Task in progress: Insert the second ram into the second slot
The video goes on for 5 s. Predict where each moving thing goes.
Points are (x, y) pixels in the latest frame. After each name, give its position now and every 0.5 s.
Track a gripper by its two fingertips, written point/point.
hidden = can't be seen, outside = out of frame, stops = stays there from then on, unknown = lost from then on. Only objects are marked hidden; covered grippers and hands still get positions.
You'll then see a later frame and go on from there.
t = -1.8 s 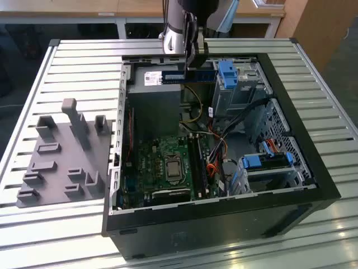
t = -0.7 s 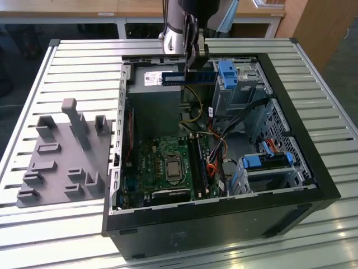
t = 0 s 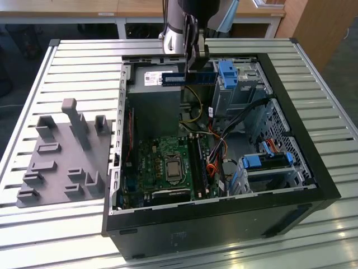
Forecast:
blue RAM stick: (190, 79) (190, 80) (190, 81) (190, 83) (190, 84) (191, 86) (191, 87) (192, 88) (192, 89) stops
black robot gripper: (191, 81)/(191, 79) (191, 82)/(191, 80) (191, 84)/(191, 81) (192, 85)/(192, 83) (192, 86)/(192, 84) (192, 88)/(192, 86) (192, 90)/(192, 87) (193, 91)/(193, 88) (193, 92)/(193, 89) stops

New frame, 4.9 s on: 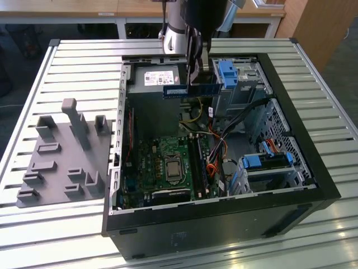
blue RAM stick: (192, 91) (192, 92) (193, 94) (193, 95) (193, 96) (194, 98) (194, 100) (194, 102) (195, 104) stops
black robot gripper: (194, 94)/(194, 91) (194, 95)/(194, 93) (194, 96)/(194, 94) (194, 98)/(194, 96) (194, 99)/(194, 97) (194, 101)/(194, 98) (195, 103)/(195, 100) (195, 105)/(195, 103) (196, 108)/(196, 105) stops

